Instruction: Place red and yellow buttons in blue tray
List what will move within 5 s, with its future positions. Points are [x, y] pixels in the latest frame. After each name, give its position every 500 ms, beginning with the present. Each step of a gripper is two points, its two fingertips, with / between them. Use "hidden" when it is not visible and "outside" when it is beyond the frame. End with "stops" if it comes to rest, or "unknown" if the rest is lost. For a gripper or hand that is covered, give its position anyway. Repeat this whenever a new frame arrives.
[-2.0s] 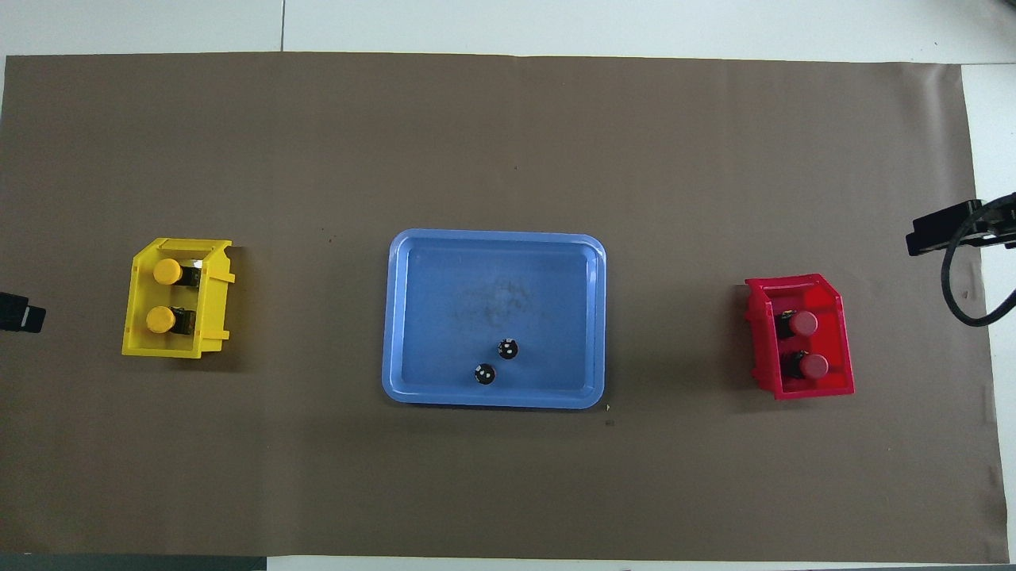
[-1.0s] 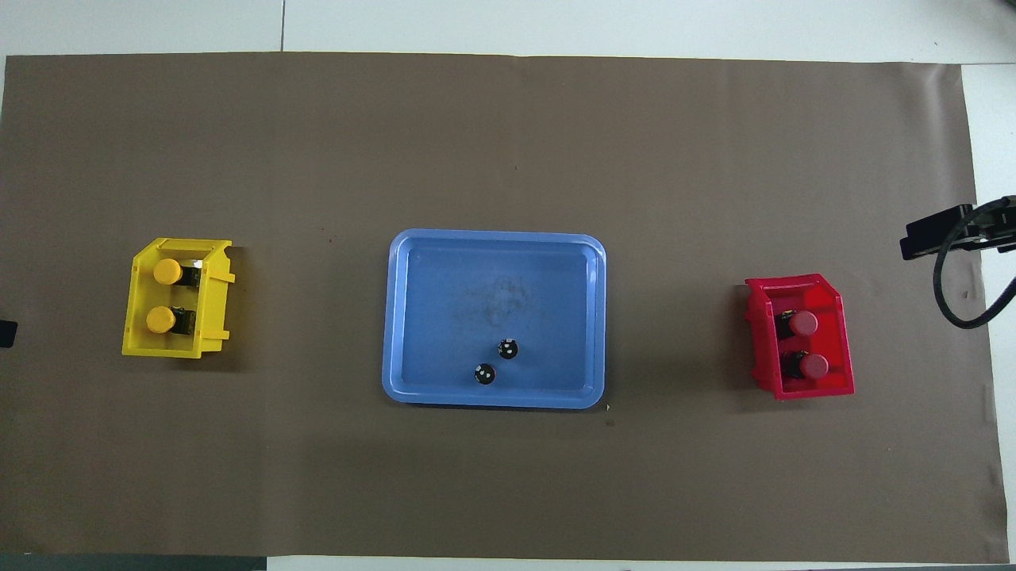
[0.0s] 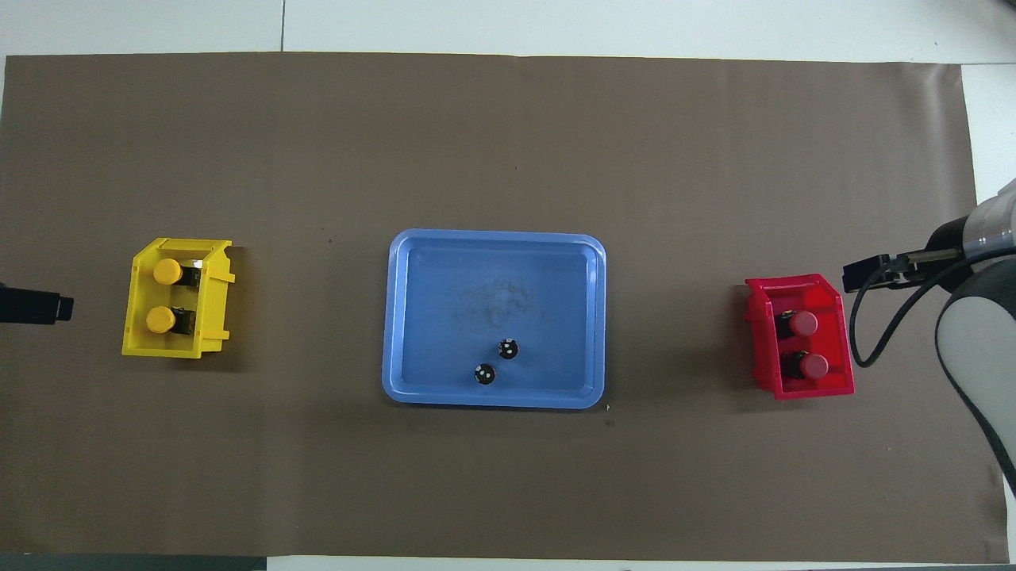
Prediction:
red push button: [797, 324] [797, 324] [797, 324] [797, 324] [797, 324] hidden [667, 257] [545, 278] [518, 289] stops
robot's left gripper: [60, 307]/outside [41, 314]/outside [20, 320]/outside [116, 312]/[35, 309] [168, 305]/[103, 303] [162, 298]/[115, 297] [170, 298]/[127, 298] [177, 308]/[135, 310] stops
robot's right gripper: [918, 278]/[848, 284] [857, 301]/[805, 307] [830, 308]/[786, 315] [820, 313]/[780, 319] [810, 317]/[785, 322] [827, 286]/[799, 292] [680, 247]/[649, 247] [565, 270]/[537, 269] [533, 284]/[507, 283] [534, 283]/[505, 283] [587, 251]/[529, 249]

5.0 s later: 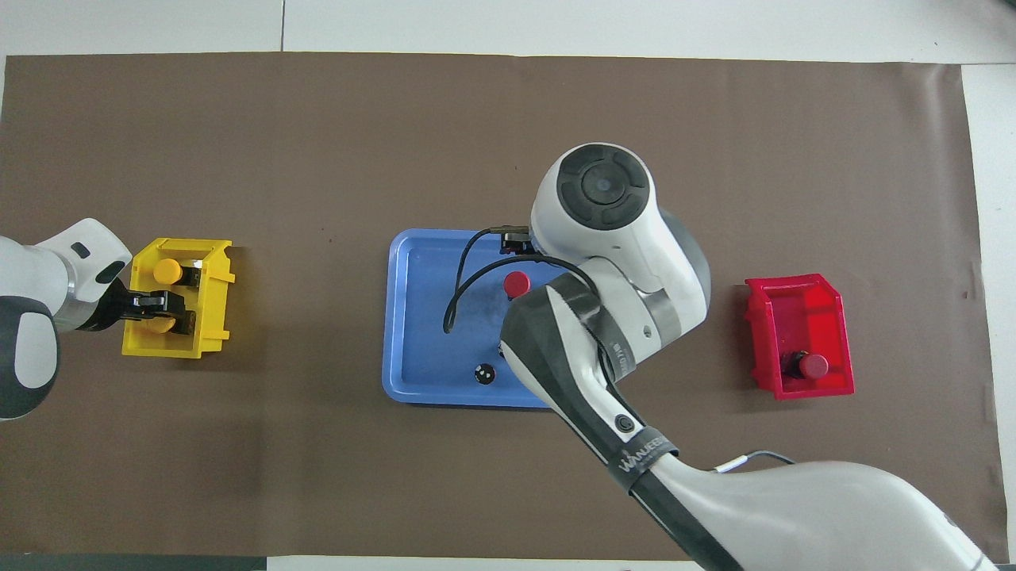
red push button: [806, 365] hidden [806, 365] [806, 365] [806, 365] [806, 365] [806, 365] [807, 364] [826, 331] [754, 282] [658, 269]
yellow push button: [168, 320] [167, 320] [173, 312] [239, 303] [396, 311] [461, 302] [465, 296] [470, 289] stops
robot's left gripper: [177, 308]/[135, 311] [172, 310]/[146, 312] [162, 303]/[134, 305] [239, 281]/[208, 287] [403, 293]/[375, 299] [470, 287]/[445, 292] [474, 279]/[449, 283] [478, 273]/[452, 277] [476, 275]/[451, 278] [481, 274]/[436, 281] [397, 263]/[331, 271]
robot's right gripper: [579, 253]/[522, 252] [780, 291]/[720, 296] [863, 331]/[813, 339] [842, 338]/[796, 345] [830, 348]/[789, 356] [828, 354]/[790, 363] [828, 358]/[797, 366] [825, 358]/[801, 364] [849, 324]/[822, 331] [760, 274]/[729, 277] [666, 260]/[637, 259]

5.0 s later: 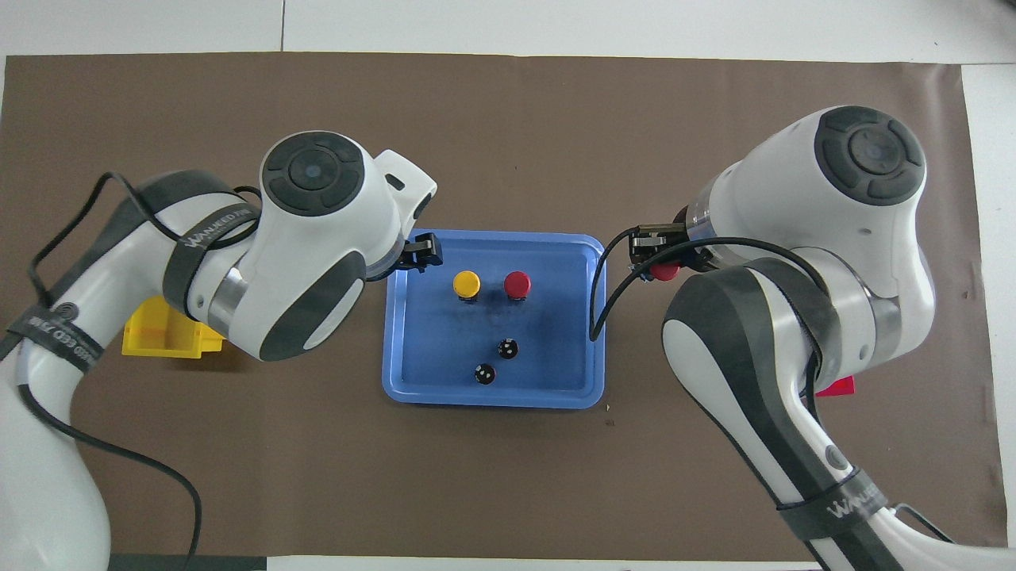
red push button: [662, 268] [593, 277] hidden hidden hidden [573, 278] stops
yellow push button: hidden [176, 273] [176, 273] [176, 273] [176, 273] [176, 273] [173, 273] [170, 274] [175, 266] [281, 265] [376, 270]
robot's left gripper: [407, 262]/[341, 272] [222, 243]/[149, 244] [180, 245]/[113, 248] [187, 257]/[136, 261] [185, 254]/[139, 260] [186, 257]/[141, 263] [189, 259]/[146, 265] [179, 262]/[153, 266] [147, 255]/[118, 261] [316, 250]/[286, 260] [385, 251]/[359, 259]
robot's right gripper: [670, 260]/[641, 260] [607, 272]/[580, 272] [594, 278]/[569, 286] [586, 268]/[562, 278] [590, 268]/[559, 283] [639, 235]/[578, 260] [831, 206]/[750, 217] outside/[922, 227] [1014, 257]/[926, 251] stops

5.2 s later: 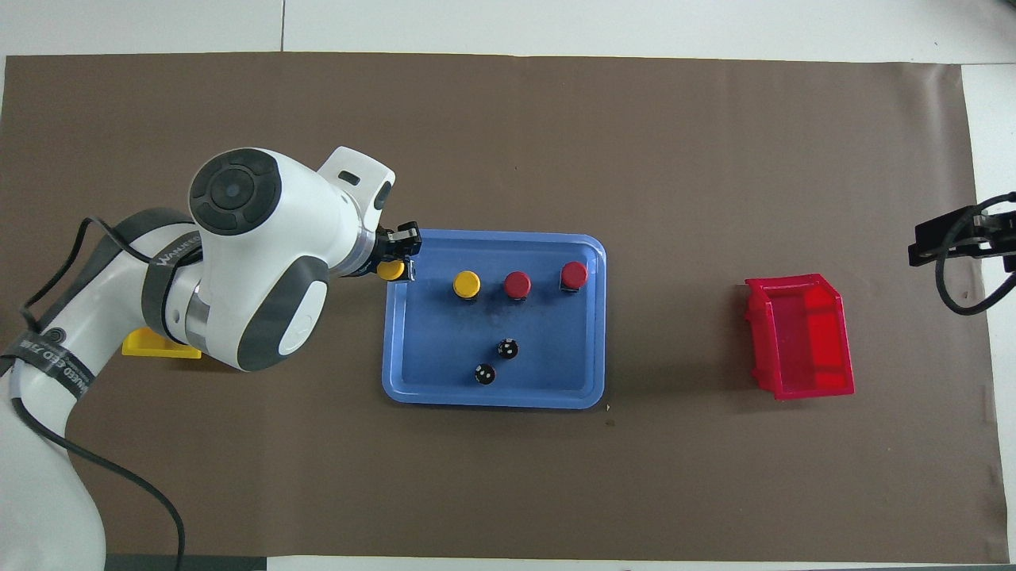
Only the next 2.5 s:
yellow push button: [394, 270] [413, 279] [422, 288] stops
robot's left gripper: [401, 253]/[375, 261] [421, 267]/[397, 275] [430, 274]/[406, 282] [440, 269]/[395, 284] [380, 258]/[314, 273] [196, 262]/[115, 271]

